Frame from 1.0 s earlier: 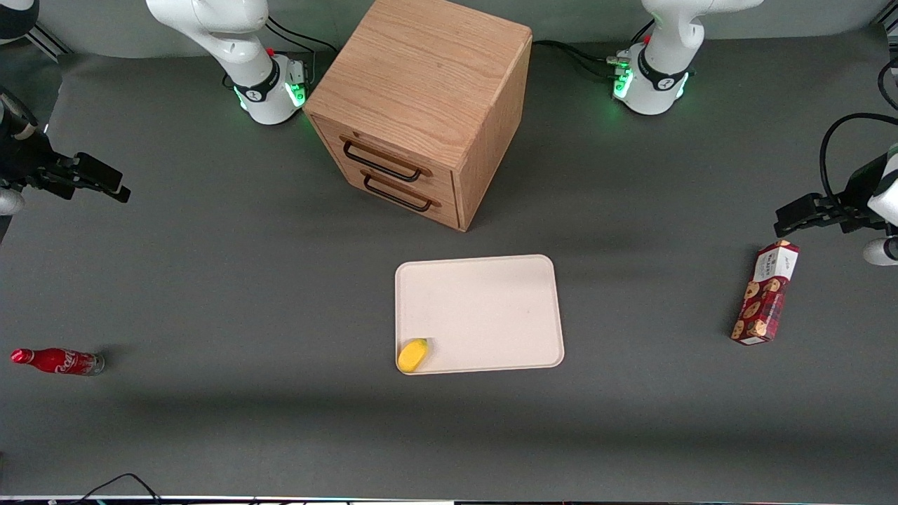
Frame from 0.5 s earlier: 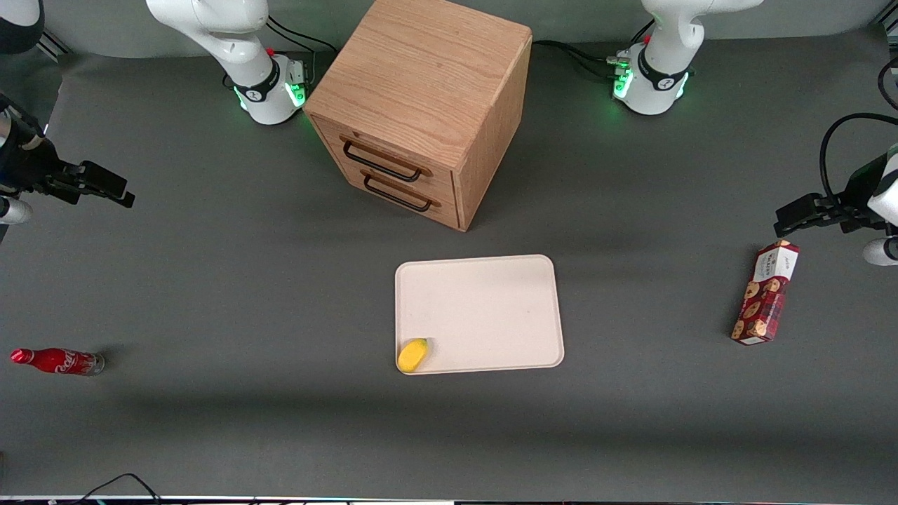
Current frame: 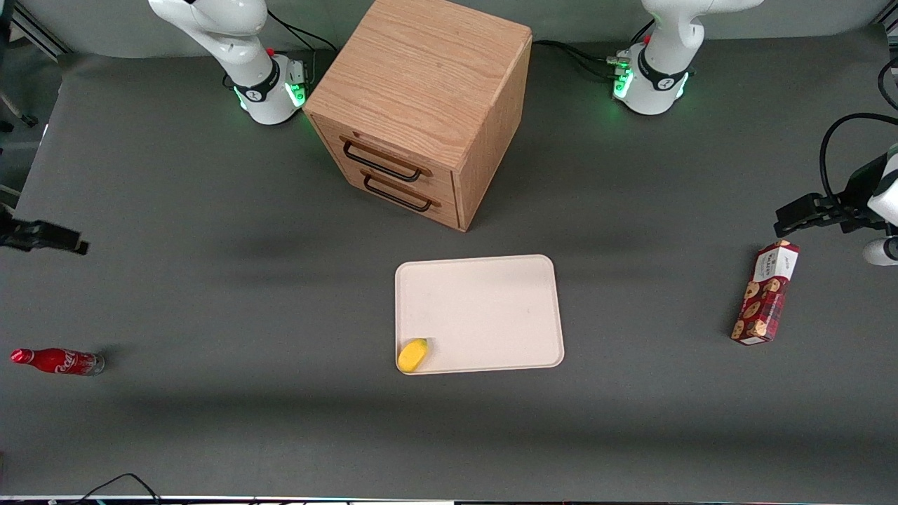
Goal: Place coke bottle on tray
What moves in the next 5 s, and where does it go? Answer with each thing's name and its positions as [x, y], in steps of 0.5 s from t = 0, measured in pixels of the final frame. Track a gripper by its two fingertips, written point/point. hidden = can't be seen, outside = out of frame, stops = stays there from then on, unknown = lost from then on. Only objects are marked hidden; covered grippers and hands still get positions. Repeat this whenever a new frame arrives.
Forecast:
red coke bottle: [62, 362] [62, 362] [62, 362] [62, 362] [62, 362] [62, 362] [59, 361] [58, 335] [119, 284] [257, 257] [356, 262]
gripper: [37, 246]/[87, 249] outside/[32, 302] outside/[40, 334] [6, 358]/[50, 356] [13, 358]/[55, 356] [33, 359]/[50, 358] [31, 361]/[48, 361] [18, 337]/[36, 339] [71, 272]/[90, 278] [233, 233]/[251, 240] [342, 237]/[359, 245]

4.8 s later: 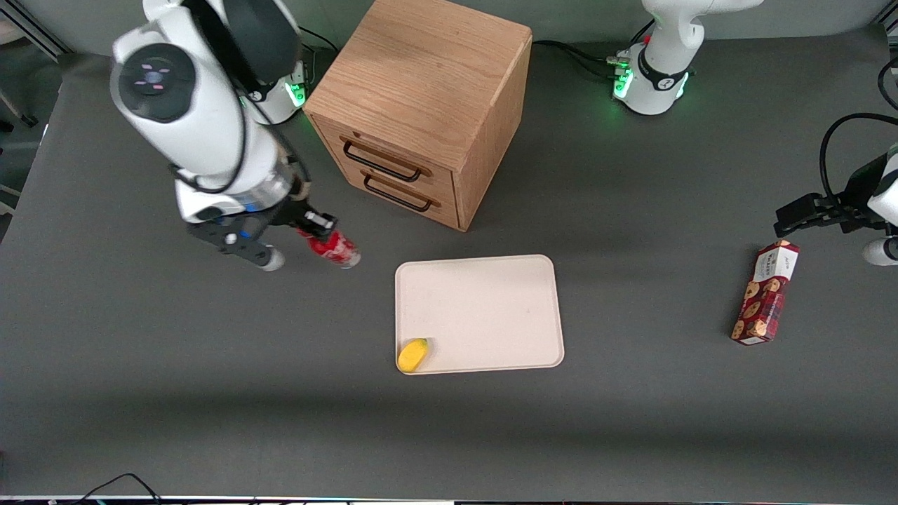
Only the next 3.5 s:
red coke bottle: [330, 245] [392, 285] [413, 292] stops
gripper: [309, 231]/[327, 238] [370, 271]/[386, 279] [412, 284]/[427, 291] [401, 287]/[415, 294] [398, 287]/[414, 295] [379, 278]/[418, 294] [270, 266]/[319, 269] [151, 247]/[203, 248]

